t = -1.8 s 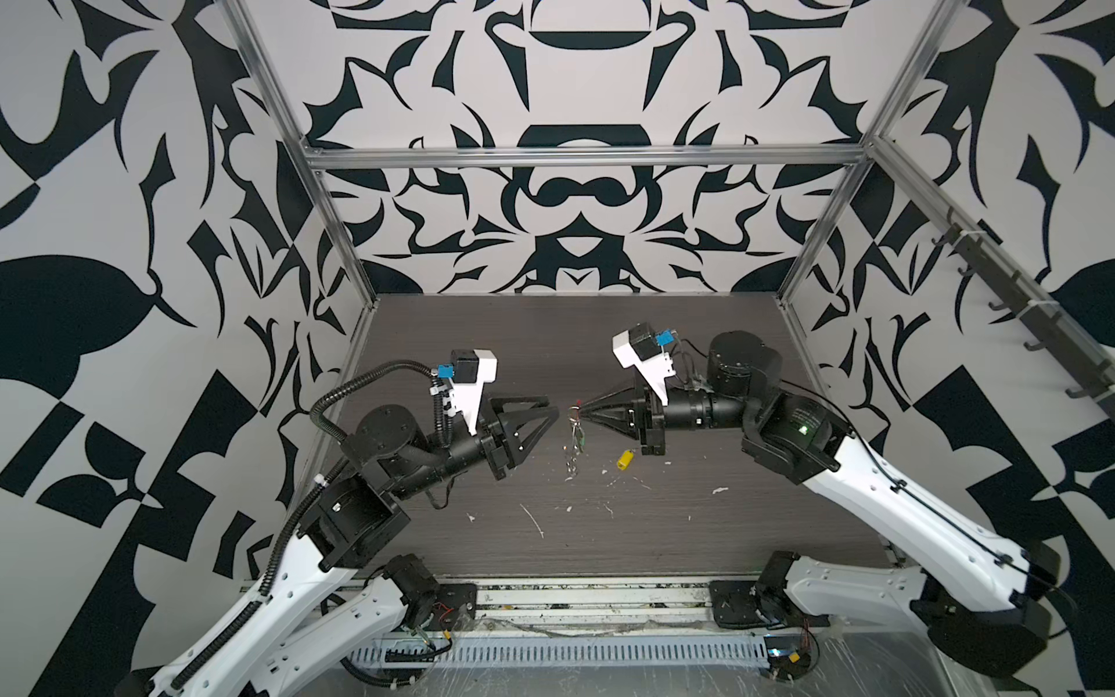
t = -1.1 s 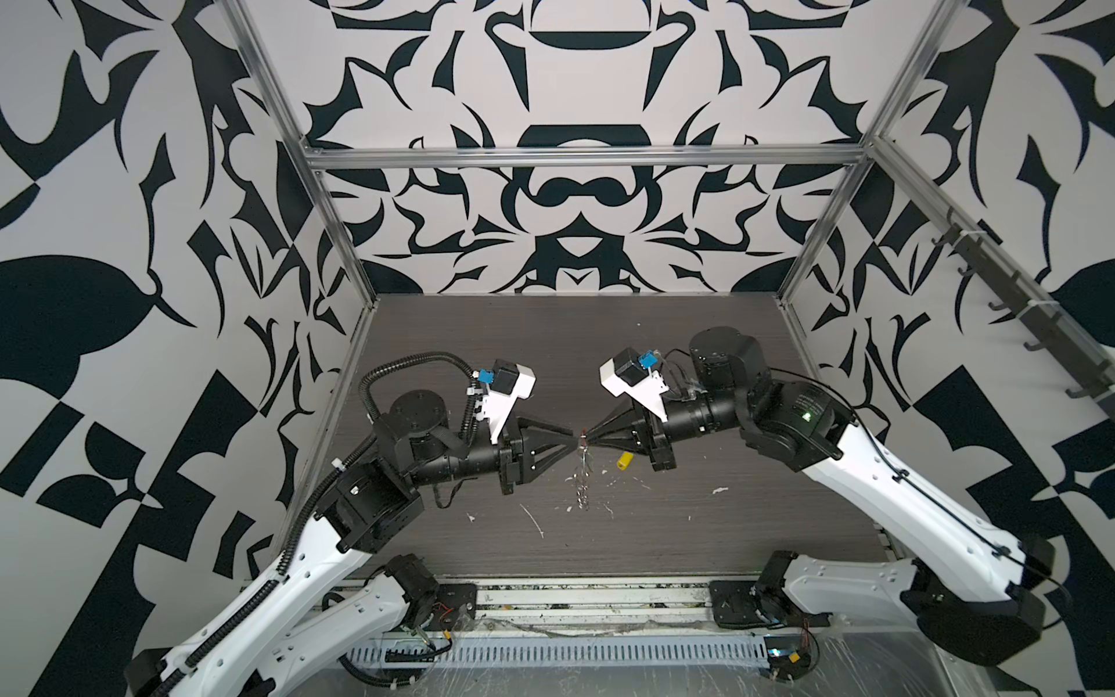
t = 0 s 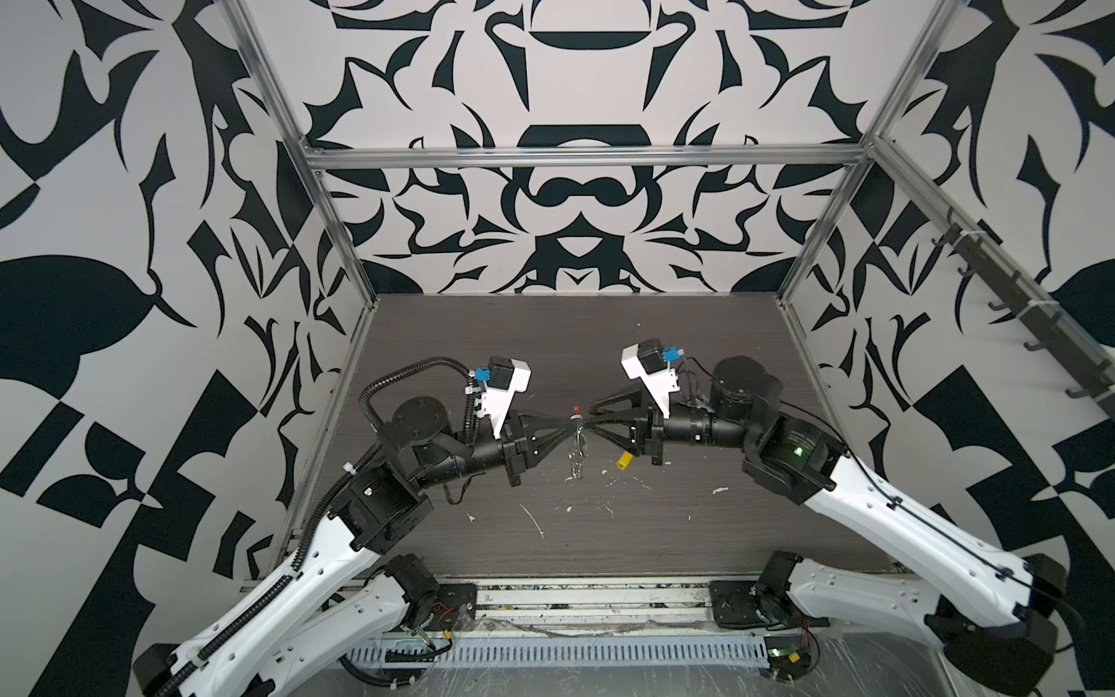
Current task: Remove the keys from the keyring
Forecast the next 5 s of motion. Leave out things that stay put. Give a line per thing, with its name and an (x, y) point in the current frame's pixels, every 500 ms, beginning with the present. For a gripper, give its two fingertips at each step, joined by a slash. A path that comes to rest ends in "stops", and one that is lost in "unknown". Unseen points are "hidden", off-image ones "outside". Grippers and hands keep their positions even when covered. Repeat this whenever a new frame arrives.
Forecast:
metal keyring with red grip and keys: (577, 441) (574, 434) (572, 427) (570, 420) (575, 433) (582, 451) (589, 462) (588, 464) (583, 448) (578, 431) (576, 435)
robot's left gripper: (568, 413)/(568, 413) (563, 392)/(563, 392) (560, 386)/(560, 387) (557, 385)/(558, 386) (546, 397)/(551, 405) (563, 416)/(568, 424) (569, 422)/(572, 429) (579, 432)/(579, 432) (576, 423)/(576, 424) (566, 403)/(566, 403) (562, 399)/(562, 399)
robot's right gripper: (585, 421)/(588, 408) (582, 389)/(585, 381) (573, 392)/(574, 386) (572, 392)/(572, 391) (581, 402)/(581, 401) (585, 427)/(585, 426) (588, 434)/(588, 434) (589, 437)/(589, 436) (584, 426)/(585, 408) (587, 392)/(591, 380) (585, 397)/(585, 384)

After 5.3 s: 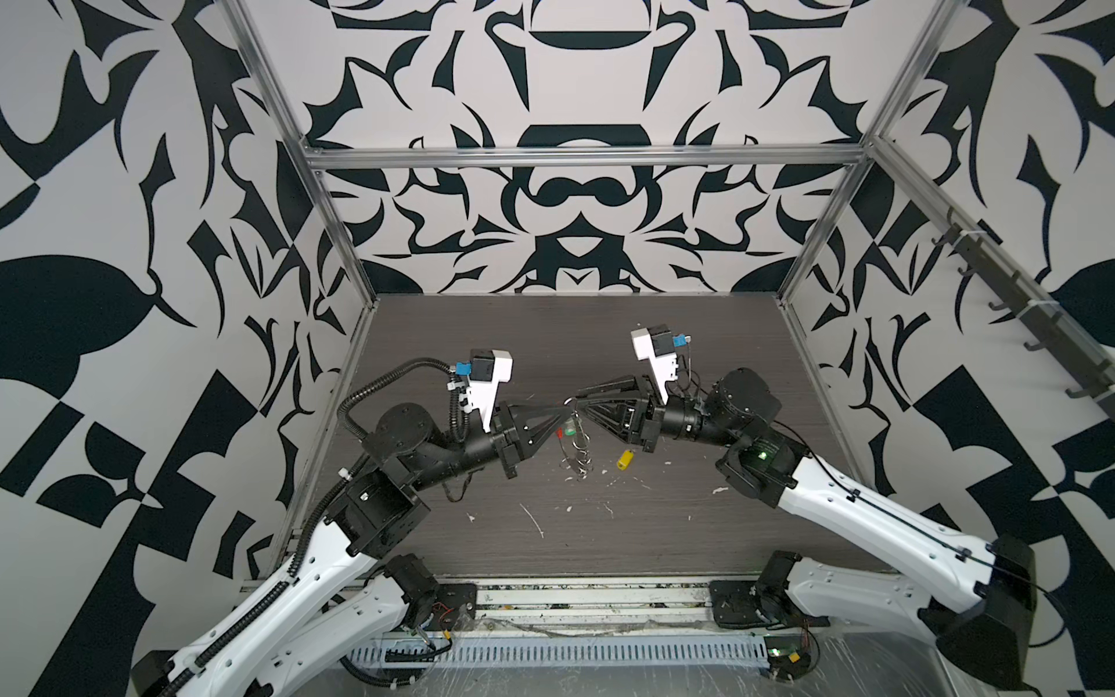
metal keyring with red grip and keys: (573, 439) (571, 438) (568, 437) (576, 453) (582, 458) (585, 470) (580, 458) (571, 437) (568, 427) (567, 418) (568, 413)
robot's left gripper: (559, 398)/(559, 398) (559, 397)/(559, 397) (546, 401)/(552, 410) (559, 410)/(562, 416) (570, 417)/(572, 422) (573, 424)/(575, 428) (574, 426)/(574, 427) (559, 404)/(559, 404) (552, 388)/(552, 388) stops
robot's right gripper: (577, 403)/(577, 394) (573, 403)/(573, 402) (574, 415)/(574, 415) (578, 431)/(578, 431) (581, 434)/(581, 433) (583, 437)/(583, 436) (582, 433)/(582, 433) (594, 401)/(599, 388) (578, 387)/(579, 378) (569, 393)/(569, 386) (567, 391)/(567, 391)

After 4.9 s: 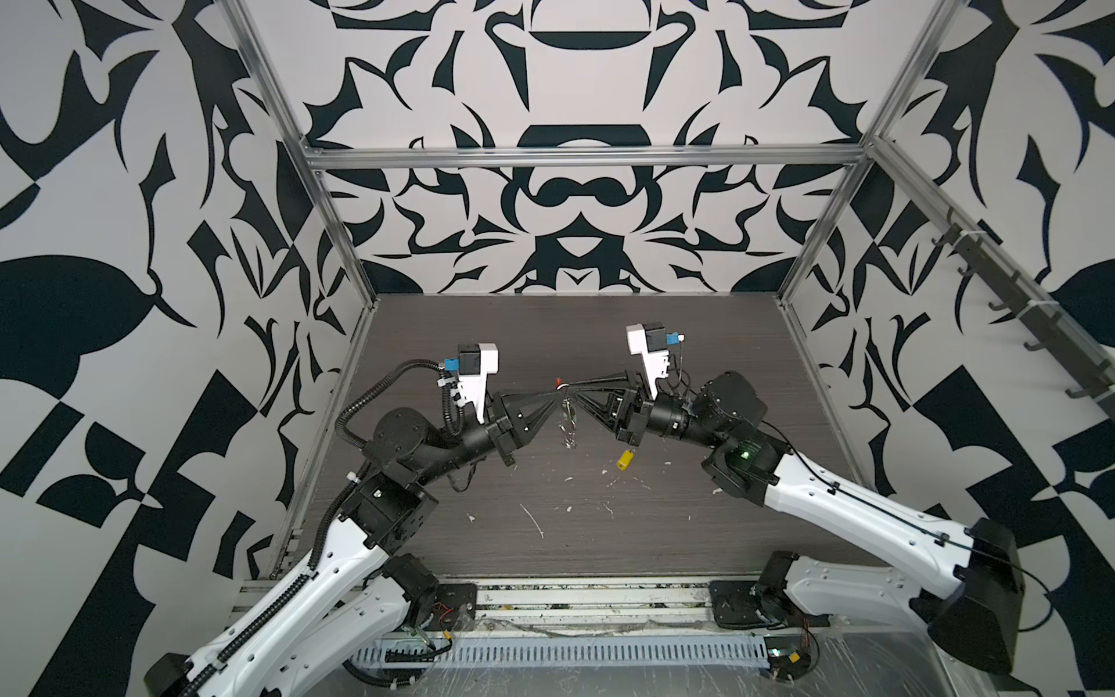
metal keyring with red grip and keys: (568, 411) (570, 418) (581, 441) (592, 464) (591, 458) (587, 448) (589, 451) (580, 434) (573, 415) (560, 411) (556, 412)
robot's left gripper: (551, 383)/(552, 383) (542, 386)/(549, 397) (559, 402)/(564, 411) (573, 416)/(575, 420) (579, 421)/(581, 424) (580, 419)/(581, 423) (580, 419)/(580, 419) (564, 397)/(564, 397) (555, 382)/(555, 382) stops
robot's right gripper: (567, 391)/(567, 389) (575, 400)/(575, 399) (586, 414)/(586, 414) (588, 429)/(588, 429) (589, 431)/(589, 431) (589, 429)/(589, 429) (586, 426)/(586, 425) (594, 421)/(602, 396) (569, 426)/(584, 398) (567, 413)/(570, 409) (567, 415)/(568, 413)

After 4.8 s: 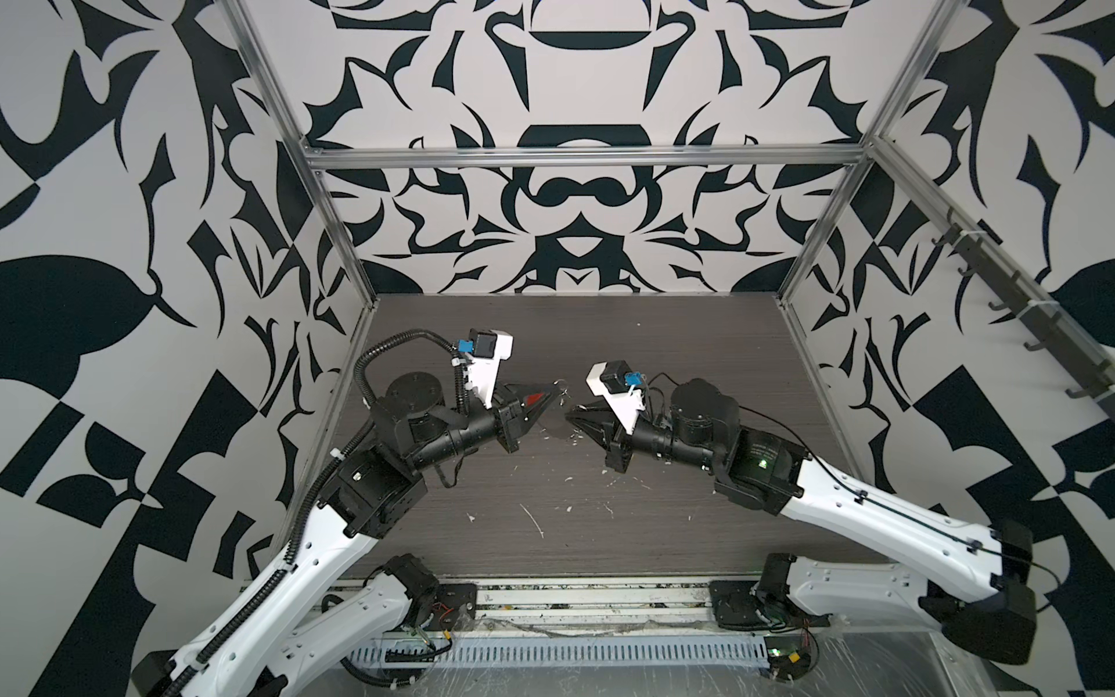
metal keyring with red grip and keys: (556, 409) (556, 417) (556, 424) (557, 399) (560, 415) (562, 426) (562, 415) (574, 423) (589, 447) stops
robot's left gripper: (550, 378)/(550, 378) (549, 375)/(549, 375) (546, 380)/(546, 380) (540, 380)/(541, 380) (541, 380)/(541, 380) (546, 379)/(546, 379) (546, 379)/(546, 379) (549, 381)/(557, 397) (566, 401)/(570, 409) (575, 407)/(576, 411) (577, 409)/(578, 409)
robot's right gripper: (567, 414)/(568, 413) (565, 414)/(566, 412) (559, 425)/(562, 419) (587, 435)/(596, 414) (582, 385)/(586, 371) (570, 388)/(569, 376) (564, 388)/(564, 388) (576, 399)/(576, 398) (594, 412)/(593, 411) stops

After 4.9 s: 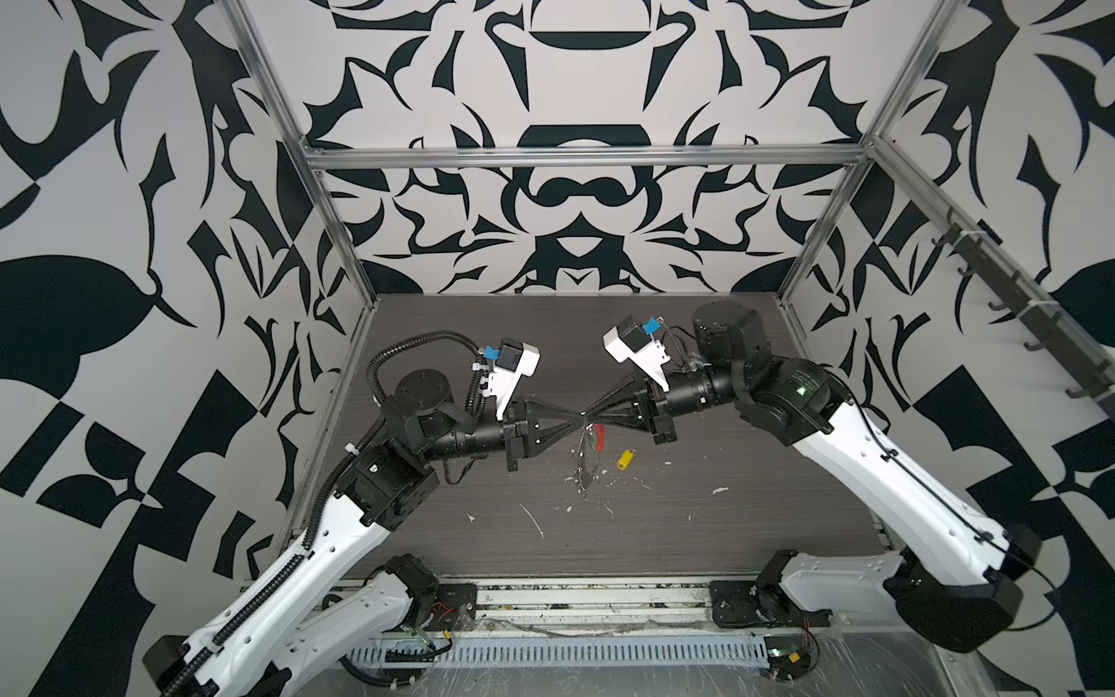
metal keyring with red grip and keys: (589, 450) (584, 436) (579, 427) (574, 434) (575, 434) (576, 434) (585, 428) (586, 436) (578, 457) (573, 474) (578, 474)
robot's left gripper: (578, 409)/(578, 409) (565, 397)/(565, 397) (562, 388)/(562, 388) (565, 392)/(565, 393) (565, 394)/(565, 394) (565, 395)/(565, 396) (558, 404)/(558, 404) (561, 412)/(561, 412) (563, 419)/(563, 419) stops
robot's right gripper: (587, 416)/(587, 416) (604, 411)/(606, 391) (586, 414)/(590, 395) (575, 428)/(578, 409) (575, 427)/(577, 412) (575, 423)/(575, 422) (580, 431)/(580, 430) (590, 429)/(590, 428) stops

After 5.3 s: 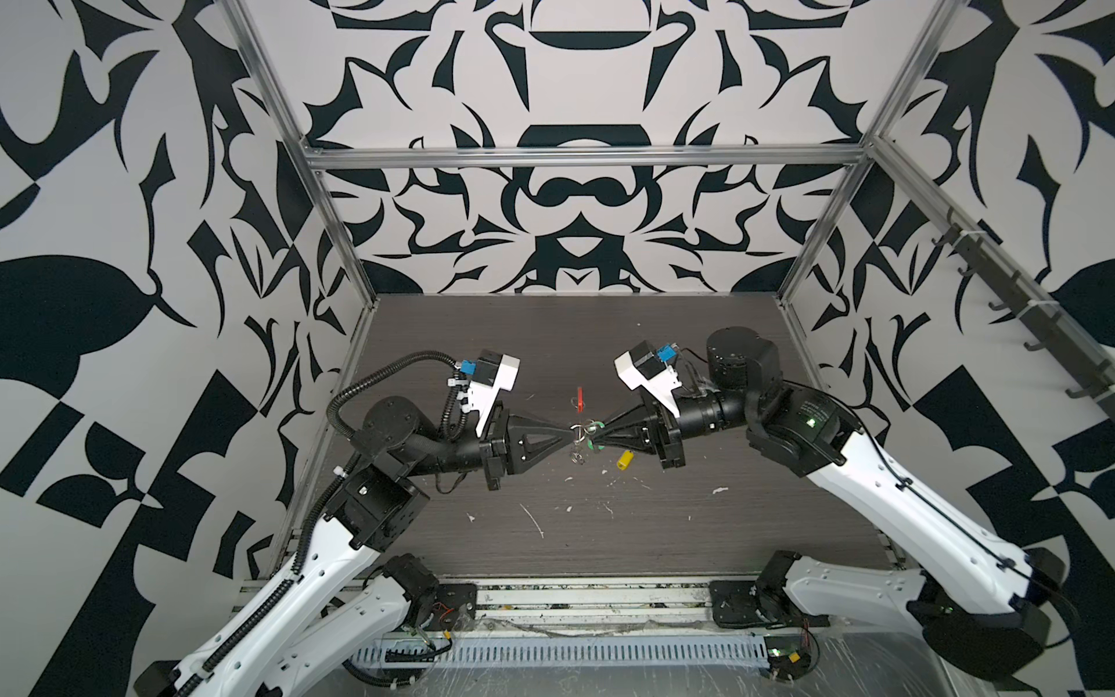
metal keyring with red grip and keys: (582, 429) (577, 430) (576, 431) (586, 449) (572, 431) (578, 435) (582, 457) (575, 465) (570, 456) (559, 457) (561, 451)
robot's left gripper: (564, 423)/(564, 423) (562, 420)/(562, 420) (560, 416)/(560, 416) (567, 412)/(567, 412) (565, 409)/(564, 410) (565, 407)/(565, 407) (557, 409)/(557, 409) (551, 416)/(551, 416) (557, 416)/(556, 416) (540, 421)/(540, 421) (542, 418)/(541, 418)
robot's right gripper: (593, 435)/(593, 434) (592, 435)/(592, 434) (589, 435)/(589, 434) (590, 431)/(590, 430) (593, 422)/(593, 421) (592, 422)/(592, 421) (580, 435)/(580, 434) (573, 442)/(573, 441) (564, 445)/(564, 445) (581, 454)/(585, 435) (593, 417)/(596, 396)

